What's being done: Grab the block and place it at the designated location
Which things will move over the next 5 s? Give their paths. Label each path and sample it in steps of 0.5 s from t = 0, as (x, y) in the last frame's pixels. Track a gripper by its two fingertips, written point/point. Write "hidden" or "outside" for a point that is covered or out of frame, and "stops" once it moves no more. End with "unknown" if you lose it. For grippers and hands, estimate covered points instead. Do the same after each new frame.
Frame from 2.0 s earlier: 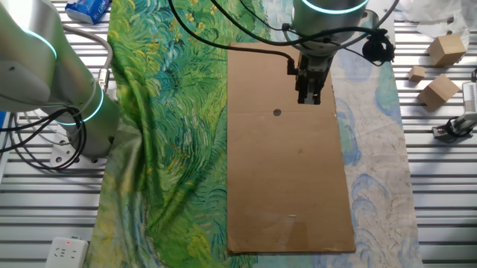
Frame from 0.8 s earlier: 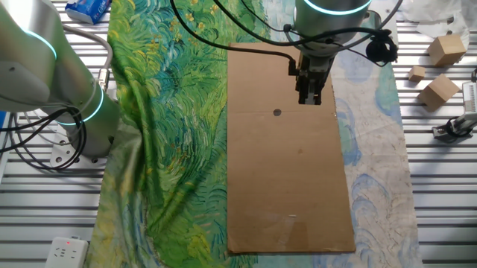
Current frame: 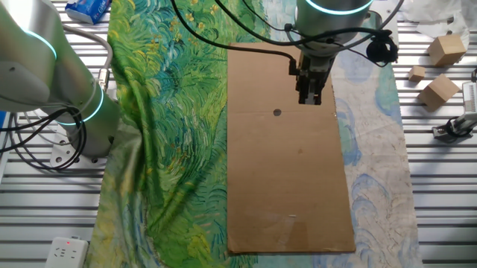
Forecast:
gripper: (303, 99)/(303, 99) (303, 99)/(303, 99) (304, 98)/(304, 98) (312, 87)/(312, 87) (315, 83)/(315, 83) (327, 87)/(327, 87) (354, 96)/(354, 96) stops

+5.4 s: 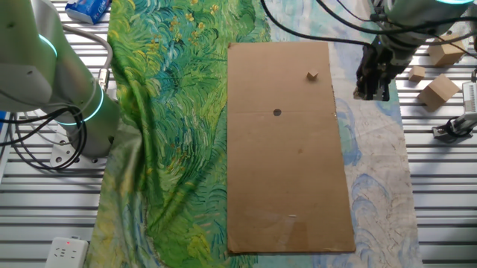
gripper: (357, 96)/(357, 96) (357, 95)/(357, 95) (356, 95)/(356, 95) (355, 95)/(355, 95) (358, 94)/(358, 94) (371, 80)/(371, 80) (389, 54)/(389, 54) (388, 40)/(388, 40) stops

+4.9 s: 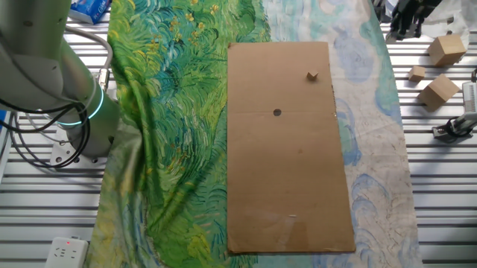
gripper: (388, 39)/(388, 39) (386, 40)/(386, 40) (387, 40)/(387, 40) (387, 39)/(387, 39) (386, 39)/(386, 39) (386, 38)/(386, 38) (369, 38)/(369, 38) (354, 35)/(354, 35) (330, 35)/(330, 35) (314, 40)/(314, 40) (311, 48)/(311, 48)

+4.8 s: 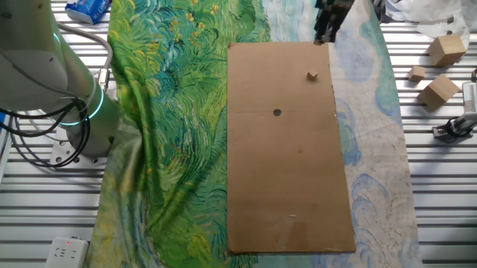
gripper: (315, 44)/(315, 44) (308, 53)/(308, 53) (306, 60)/(306, 60) (305, 63)/(305, 63) (300, 70)/(300, 70) (307, 71)/(307, 71) (316, 69)/(316, 69) stops

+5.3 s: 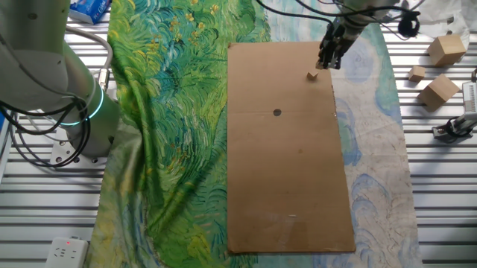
small wooden block: (312, 75) (312, 75) (312, 75) (312, 75) (312, 75) (312, 75) (311, 75) (299, 77) (291, 82) (285, 89) (279, 94)
gripper: (318, 67)/(318, 67) (316, 70)/(316, 70) (313, 71)/(313, 71) (313, 66)/(312, 75) (314, 67)/(313, 79) (313, 69)/(313, 77) (312, 70)/(312, 76) (302, 71)/(302, 78) (294, 76)/(293, 83) (285, 84)/(285, 91) (278, 91)/(279, 98)

